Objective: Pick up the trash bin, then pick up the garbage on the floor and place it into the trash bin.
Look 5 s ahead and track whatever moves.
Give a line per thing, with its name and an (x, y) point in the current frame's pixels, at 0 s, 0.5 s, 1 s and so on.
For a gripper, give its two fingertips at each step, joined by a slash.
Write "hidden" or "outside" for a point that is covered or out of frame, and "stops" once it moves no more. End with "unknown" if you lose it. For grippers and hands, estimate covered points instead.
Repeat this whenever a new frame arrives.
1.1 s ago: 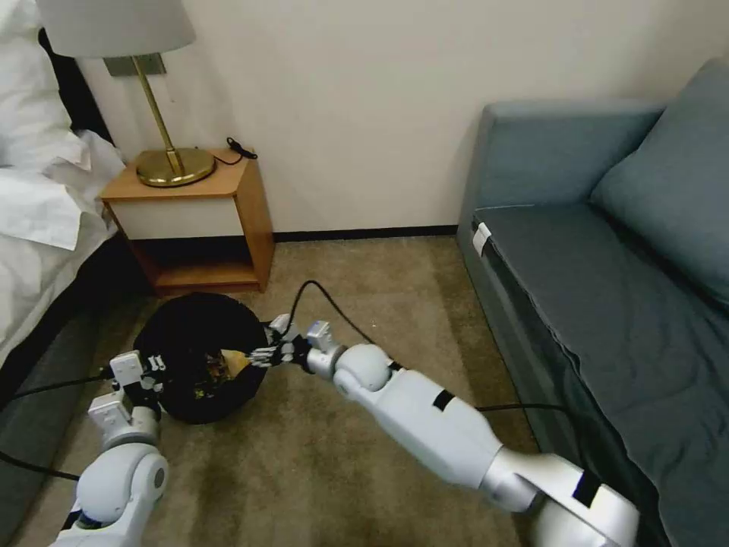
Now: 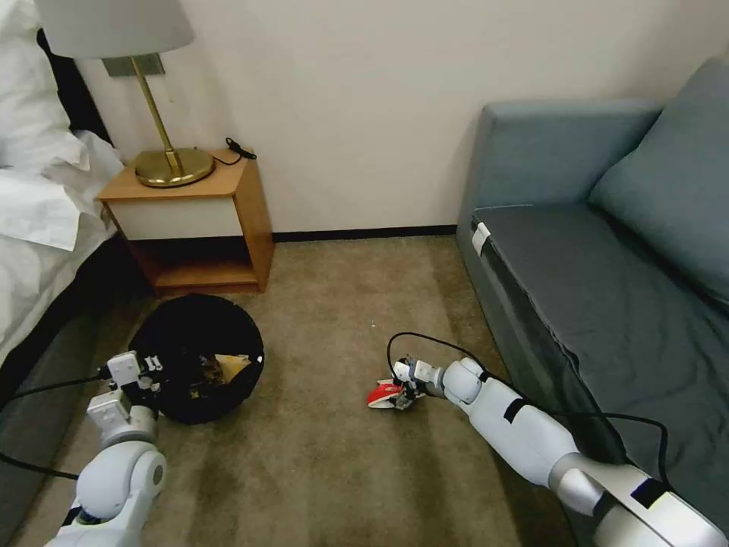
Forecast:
trash bin with black liner: (197, 359) (197, 359) (197, 358) (200, 358) (204, 358) (207, 357) (212, 352) stops
red and white wrapper: (387, 394) (386, 397) (385, 390) (348, 365) (310, 340) (270, 320) (219, 320) (226, 336) (223, 357) (220, 377) (226, 371)
robot's left gripper: (146, 345)/(150, 344) (147, 345)/(151, 343) (146, 344)/(150, 343) (147, 344)/(151, 343) (151, 344)/(155, 343) (158, 343)/(161, 342) (161, 339)/(165, 337) (160, 339)/(164, 338) (160, 340)/(164, 339) (160, 342)/(163, 341) (151, 346)/(154, 344)
robot's right gripper: (397, 363)/(388, 397) (396, 371)/(387, 405) (394, 381)/(389, 398) (391, 385)/(391, 385) (358, 346)/(358, 346) (272, 312)/(271, 312) (227, 314)/(227, 314) (236, 324)/(229, 333) (234, 313)/(207, 343) (253, 296)/(218, 327) (330, 261)/(292, 277)

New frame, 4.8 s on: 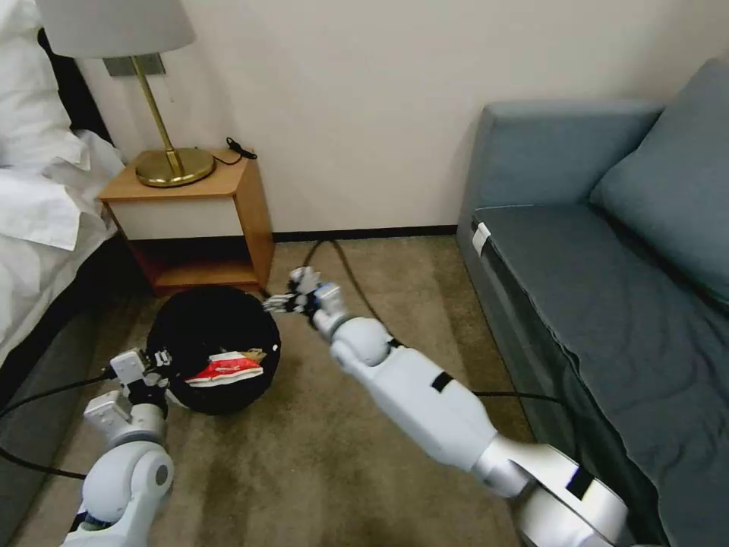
trash bin with black liner: (213, 350) (215, 362) (214, 368) stops
robot's left gripper: (158, 340)/(161, 338) (158, 365)/(160, 362) (156, 373)/(160, 369) (121, 361)/(152, 341) (105, 325)/(166, 306) (110, 332)/(173, 315) stops
robot's right gripper: (300, 268)/(263, 288) (347, 251)/(308, 265) (338, 250)/(300, 265) (345, 250)/(307, 261) (384, 289)/(346, 296) (401, 309)/(360, 313) stops

